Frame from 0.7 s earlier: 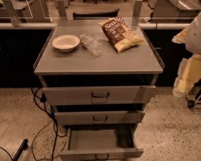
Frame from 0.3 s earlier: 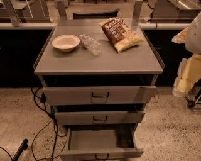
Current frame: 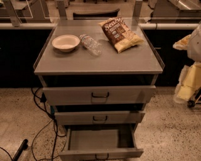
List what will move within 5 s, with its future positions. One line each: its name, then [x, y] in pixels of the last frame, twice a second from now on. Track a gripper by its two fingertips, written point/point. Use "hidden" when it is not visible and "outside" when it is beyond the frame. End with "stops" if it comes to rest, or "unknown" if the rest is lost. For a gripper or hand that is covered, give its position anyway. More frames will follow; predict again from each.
robot gripper: [173, 46]/[179, 101] [166, 69]/[172, 122] [157, 88]/[162, 135] [148, 106]/[152, 139] [141, 125]/[142, 131] [140, 127]/[141, 131] [134, 132]/[135, 135] [129, 136]/[130, 139] [130, 136]/[132, 140] [130, 138]/[132, 141] [132, 141]/[133, 144]

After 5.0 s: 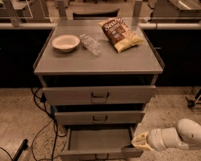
robot gripper: [132, 141]/[133, 144] [134, 141]/[135, 145] [133, 145]/[134, 148] [131, 153]/[132, 155] [127, 159]/[128, 160] [123, 160]/[124, 160] [120, 160]/[121, 160] [117, 160]/[118, 160] [116, 159]/[117, 160] [116, 159]/[116, 160] [114, 158]/[115, 160]

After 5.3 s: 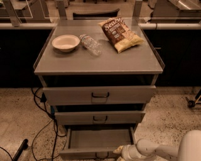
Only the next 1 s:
grey drawer with black handle: [101, 143] [101, 134] [100, 127]
robot gripper: [113, 152]/[117, 160] [115, 138]/[117, 158] [114, 128]/[113, 148]

